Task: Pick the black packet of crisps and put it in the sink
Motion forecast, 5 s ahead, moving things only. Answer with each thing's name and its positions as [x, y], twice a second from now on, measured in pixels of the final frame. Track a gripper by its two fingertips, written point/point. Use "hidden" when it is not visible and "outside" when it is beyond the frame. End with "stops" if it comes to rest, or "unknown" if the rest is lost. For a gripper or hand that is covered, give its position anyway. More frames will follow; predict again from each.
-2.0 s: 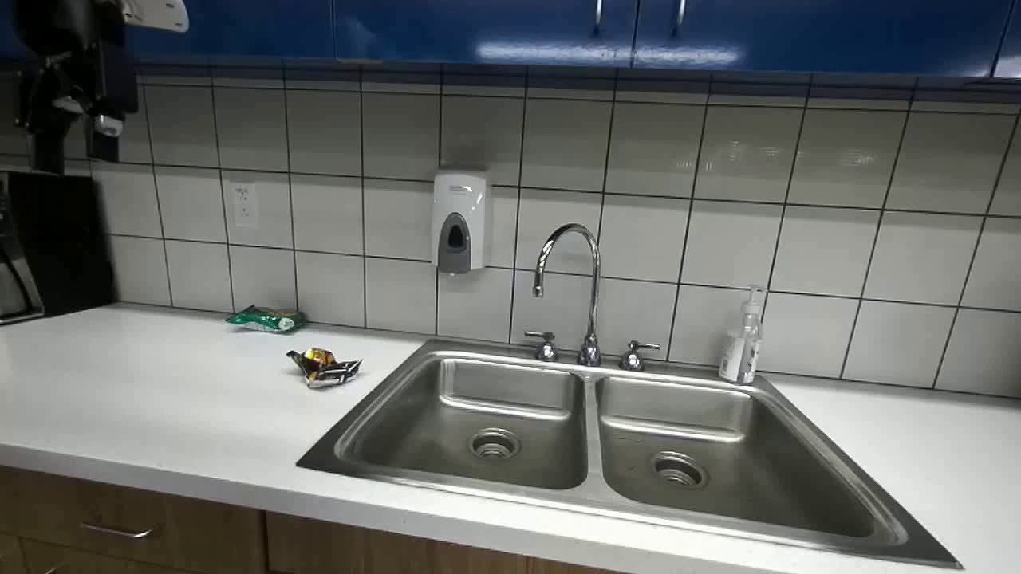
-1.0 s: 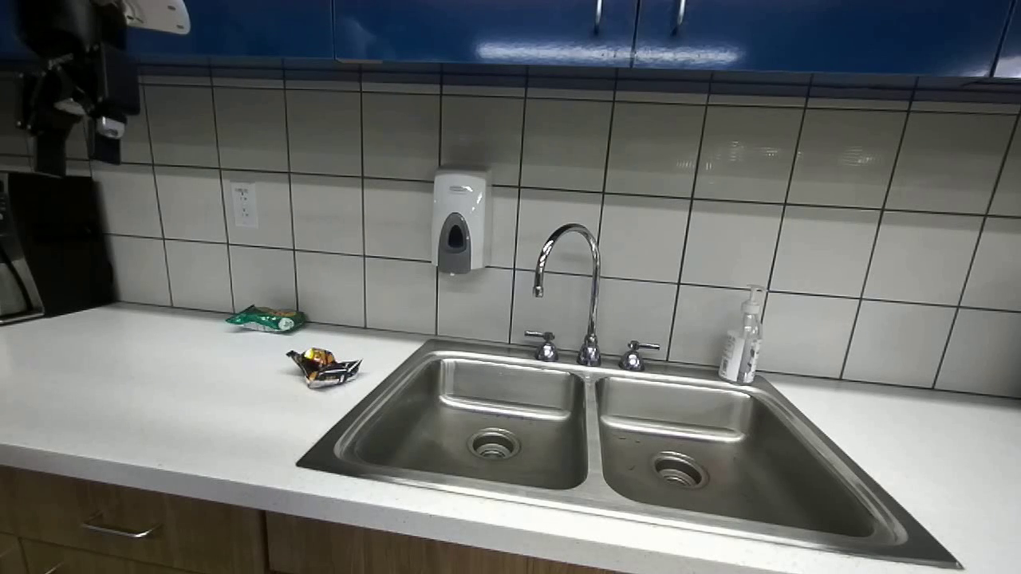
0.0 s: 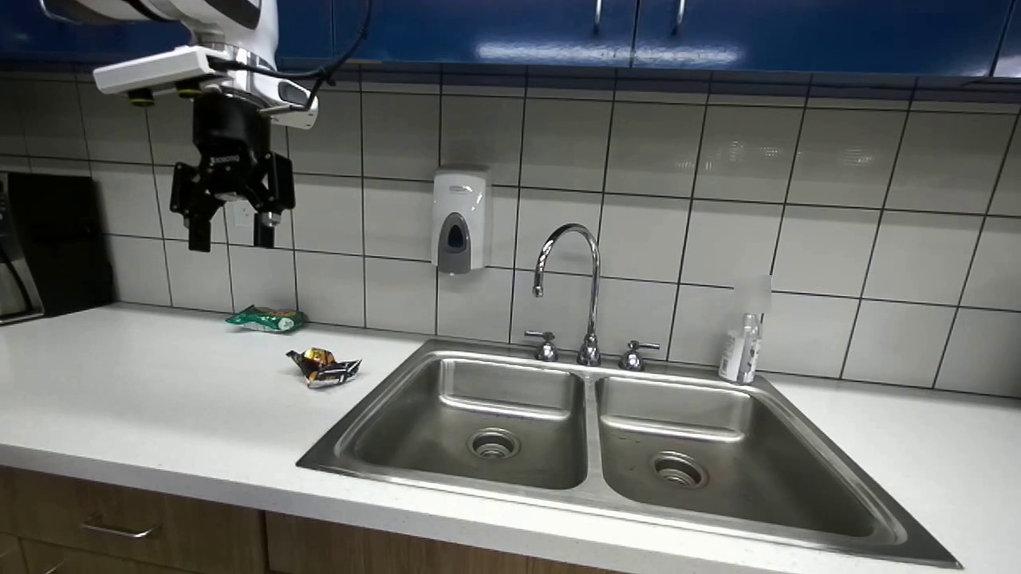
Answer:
gripper: [266, 248]/[203, 251] [295, 282]/[229, 281] [335, 307]/[267, 308] [368, 316]/[305, 318] [389, 327]/[331, 330] [384, 324]/[330, 329] [381, 337]/[329, 343] [372, 334]/[322, 341] [364, 332]/[315, 339] [364, 333]/[315, 340] [359, 350]/[310, 356]

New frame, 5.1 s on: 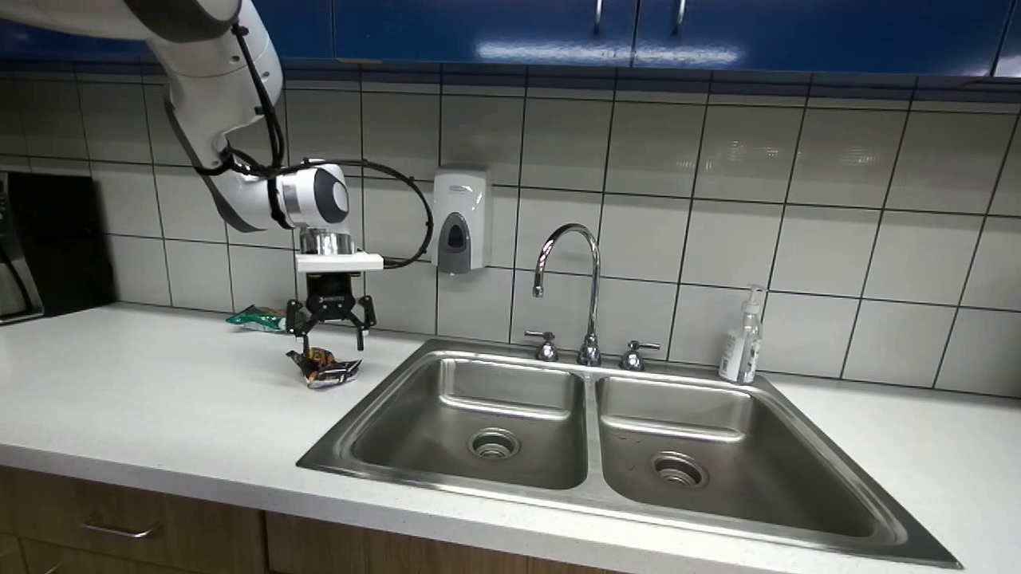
black crisp packet: [324, 368] [324, 368] [324, 368] [324, 370] [337, 366] [354, 361] [369, 358] [374, 368] [382, 382] [414, 403] [444, 432]
gripper: [359, 351]/[310, 358] [362, 355]/[316, 364] [354, 355]/[310, 363] [342, 363]/[324, 367] [334, 365]/[333, 365] [347, 359]/[347, 359] [373, 355]/[373, 355] [375, 367]/[374, 367] [380, 378]/[380, 378] [418, 396]/[418, 396] [461, 429]/[460, 429]

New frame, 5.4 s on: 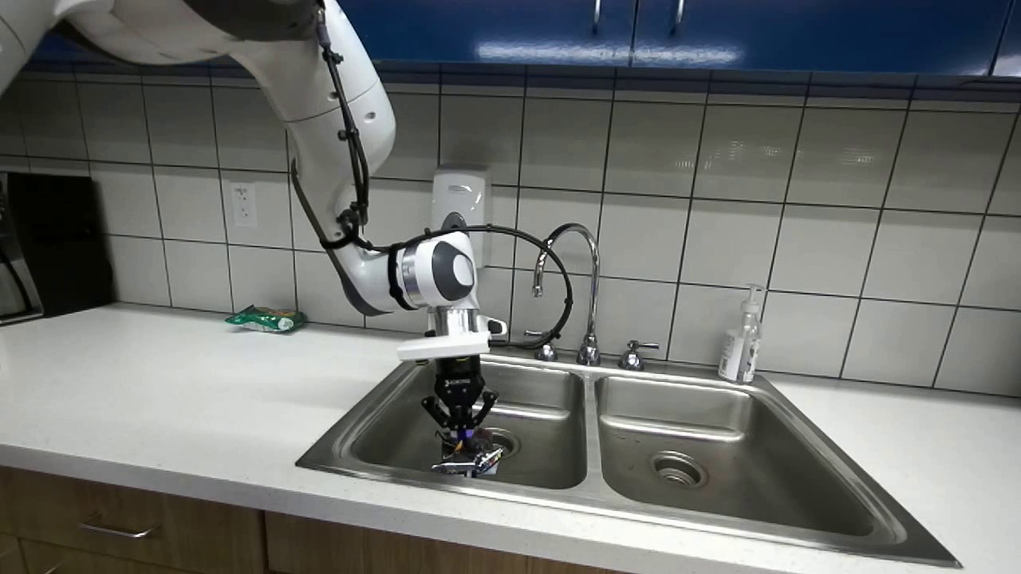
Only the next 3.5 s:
gripper: [466, 454]/[465, 454] [465, 466]/[464, 466] [473, 462]/[453, 464] [481, 424]/[435, 431] [469, 371]/[422, 378] [426, 360]/[377, 367] [366, 374]/[315, 378] [342, 377]/[291, 380]

